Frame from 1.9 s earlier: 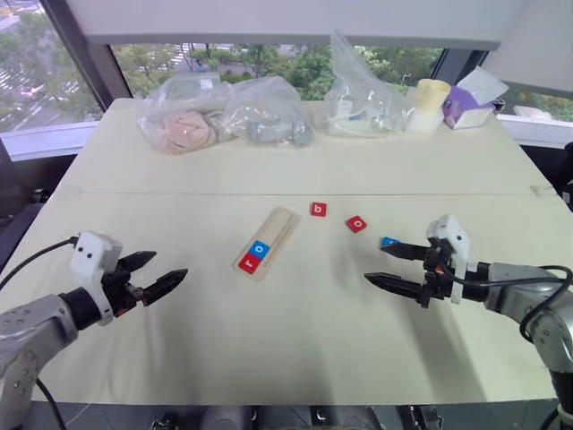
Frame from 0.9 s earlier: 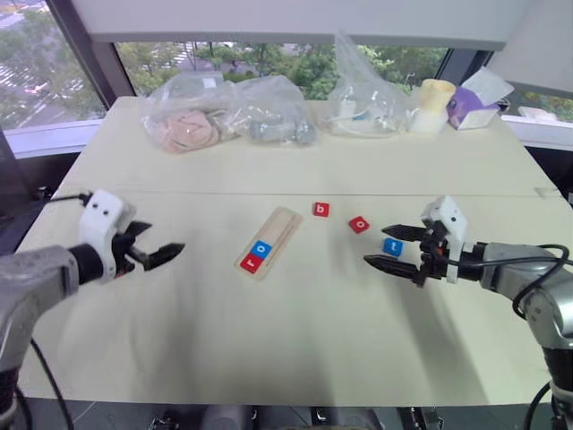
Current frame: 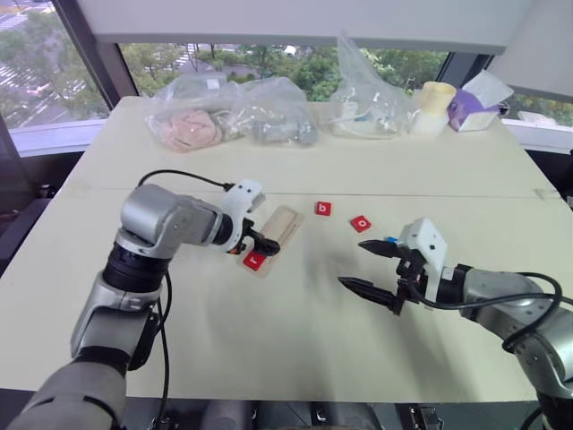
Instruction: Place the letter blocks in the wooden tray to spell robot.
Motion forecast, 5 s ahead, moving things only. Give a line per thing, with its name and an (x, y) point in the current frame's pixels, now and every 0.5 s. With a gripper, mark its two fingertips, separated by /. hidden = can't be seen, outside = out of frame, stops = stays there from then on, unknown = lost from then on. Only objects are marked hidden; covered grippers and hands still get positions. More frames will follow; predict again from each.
wooden tray: (270, 241) (272, 241) (268, 247) (278, 277) (284, 278) (282, 276) (279, 276) (276, 277) (268, 278) stops
red letter r block: (254, 260) (255, 260) (246, 263) (246, 277) (251, 271) (249, 269) (246, 270) (243, 270) (235, 272) (233, 273) (237, 272)
blue letter o block: (263, 246) (264, 246) (258, 251) (263, 275) (269, 273) (267, 271) (265, 271) (262, 271) (253, 273) stops
red letter b block: (323, 209) (324, 209) (322, 209) (326, 209) (328, 209) (327, 208) (324, 207) (321, 206) (311, 205) (309, 204) (314, 206)
red letter o block: (361, 224) (361, 224) (359, 223) (364, 224) (366, 224) (363, 223) (360, 222) (358, 222) (349, 219) (346, 218) hidden
blue letter t block: (394, 245) (395, 245) hidden (398, 246) (399, 246) (397, 245) (394, 244) (391, 242) (382, 239) (380, 238) hidden
left gripper: (266, 237)/(279, 248) (267, 239)/(281, 251) (256, 242)/(270, 254) (268, 261)/(269, 282) (273, 258)/(272, 281) (254, 236)/(262, 265) (222, 208)/(244, 237) (211, 208)/(234, 242) (208, 216)/(229, 254) (204, 218)/(227, 252) (212, 215)/(236, 249)
right gripper: (357, 244)/(338, 278) (359, 241)/(337, 274) (363, 238)/(341, 270) (367, 242)/(343, 272) (371, 252)/(348, 282) (359, 237)/(338, 266) (337, 208)/(317, 233) (327, 197)/(311, 221) (322, 198)/(310, 224) (313, 181)/(295, 209) (315, 191)/(300, 216)

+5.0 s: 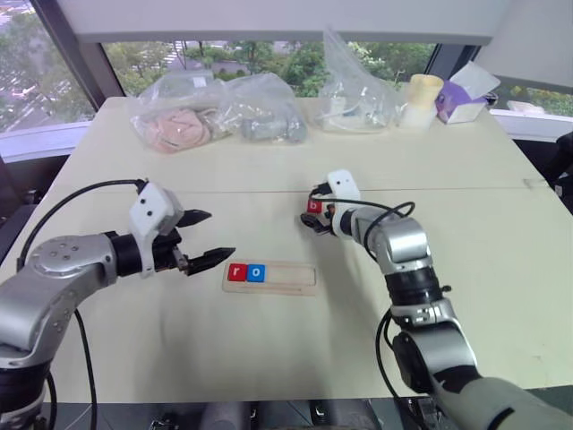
red letter b block: (314, 206) (306, 202) (346, 208) (369, 251) (368, 280) (366, 280) (366, 280) (338, 271) (291, 254) (282, 256) (282, 263)
left gripper: (212, 215)/(236, 249) (210, 213)/(233, 248) (216, 218)/(238, 253) (230, 217)/(250, 253) (233, 218)/(251, 254) (215, 229)/(226, 271) (206, 243)/(217, 286) (204, 244)/(215, 287) (203, 247)/(213, 289) (203, 246)/(215, 288) (205, 244)/(217, 286)
right gripper: (315, 191)/(300, 216) (310, 196)/(298, 209) (352, 205)/(338, 214) (375, 250)/(361, 257) (382, 269)/(355, 276) (382, 253)/(371, 288) (374, 260)/(372, 298) (343, 259)/(340, 282) (297, 245)/(292, 265) (286, 244)/(280, 269) (284, 248)/(278, 279)

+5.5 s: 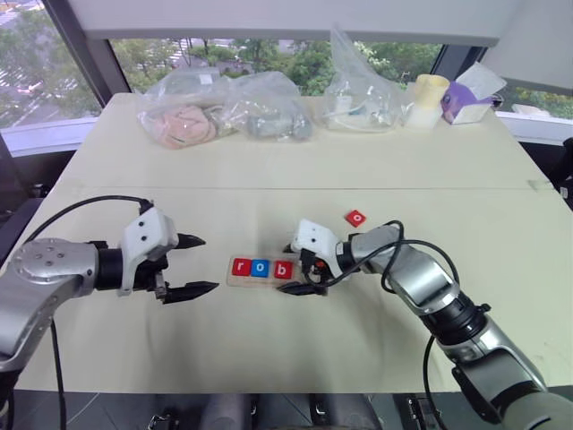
red letter o block: (355, 219) (355, 219) (355, 219) (356, 219) (355, 219) (357, 219) (357, 218) (355, 217) (359, 223) (379, 259) (365, 281)
left gripper: (206, 242)/(219, 284) (206, 242)/(220, 284) (206, 241)/(220, 282) (207, 241)/(221, 281) (215, 199)/(235, 235) (218, 190)/(241, 224) (218, 197)/(239, 233) (216, 204)/(235, 241) (216, 206)/(235, 243) (222, 205)/(239, 244) (224, 215)/(240, 255)
right gripper: (282, 251)/(276, 288) (284, 244)/(277, 282) (289, 238)/(281, 277) (293, 234)/(285, 272) (369, 171)/(347, 184) (363, 189)/(335, 199) (359, 206)/(333, 218) (361, 212)/(336, 223) (366, 219)/(348, 225) (384, 251)/(366, 258) (371, 267)/(342, 278)

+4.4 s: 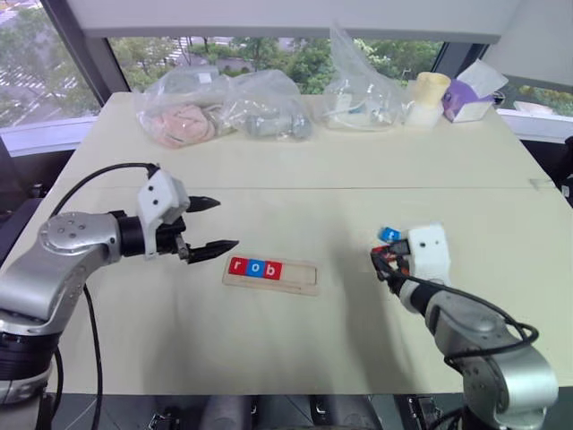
red letter o block: (382, 254) (368, 277) (363, 286) (364, 286) (345, 266) (302, 246) (297, 264) (296, 272) stops
left gripper: (221, 203)/(239, 242) (224, 213)/(240, 253) (229, 229)/(239, 272) (224, 239)/(233, 285) (215, 237)/(226, 283) (212, 235)/(223, 279) (214, 235)/(225, 279) (214, 234)/(225, 277) (214, 232)/(226, 274) stops
right gripper: (387, 248)/(371, 254) (374, 264)/(346, 274) (383, 251)/(364, 279) (372, 257)/(372, 296) (342, 252)/(344, 282) (304, 237)/(299, 257) (300, 253)/(294, 274) (298, 257)/(289, 286) (315, 233)/(302, 268) (336, 227)/(321, 262) (387, 221)/(362, 234)

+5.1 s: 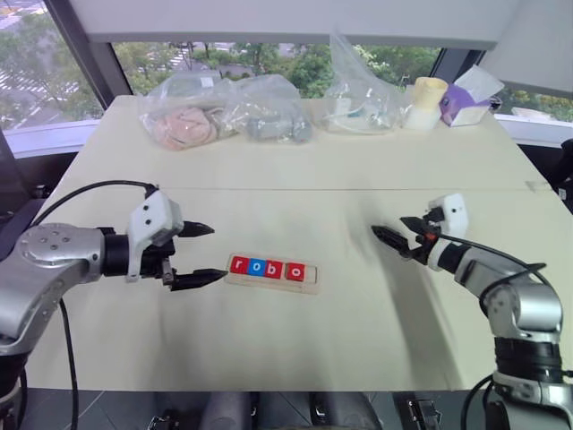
blue letter t block: hidden hidden (386, 235) (390, 256) (377, 282) (375, 286) (375, 286) (372, 285) (331, 278) (321, 274) (312, 272)
left gripper: (215, 231)/(228, 272) (219, 231)/(232, 271) (223, 230)/(236, 270) (224, 226)/(236, 268) (230, 227)/(239, 269) (229, 233)/(236, 277) (224, 241)/(231, 287) (222, 245)/(226, 294) (225, 248)/(228, 297) (225, 255)/(230, 302) (222, 256)/(229, 302)
right gripper: (399, 219)/(372, 226) (398, 222)/(370, 228) (397, 226)/(368, 229) (396, 250)/(375, 254) (380, 268)/(351, 276) (377, 273)/(354, 285) (379, 276)/(364, 291) (377, 277)/(369, 295) (335, 268)/(330, 288) (324, 263)/(320, 283) (314, 262)/(310, 282)

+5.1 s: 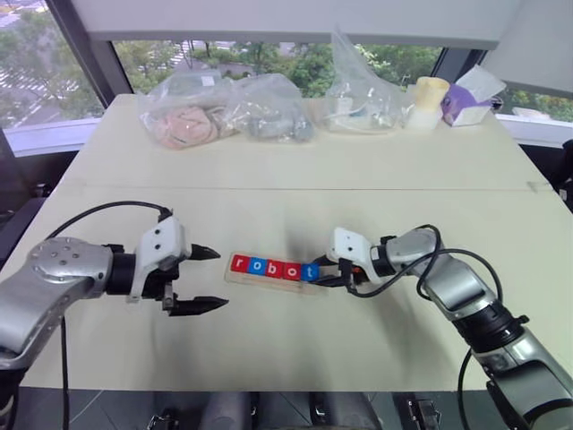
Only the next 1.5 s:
left gripper: (221, 256)/(229, 301) (223, 254)/(232, 297) (222, 249)/(232, 292) (228, 243)/(236, 288)
right gripper: (312, 262)/(308, 282) (309, 262)/(304, 284) (309, 217)/(301, 255) (331, 236)/(321, 270)

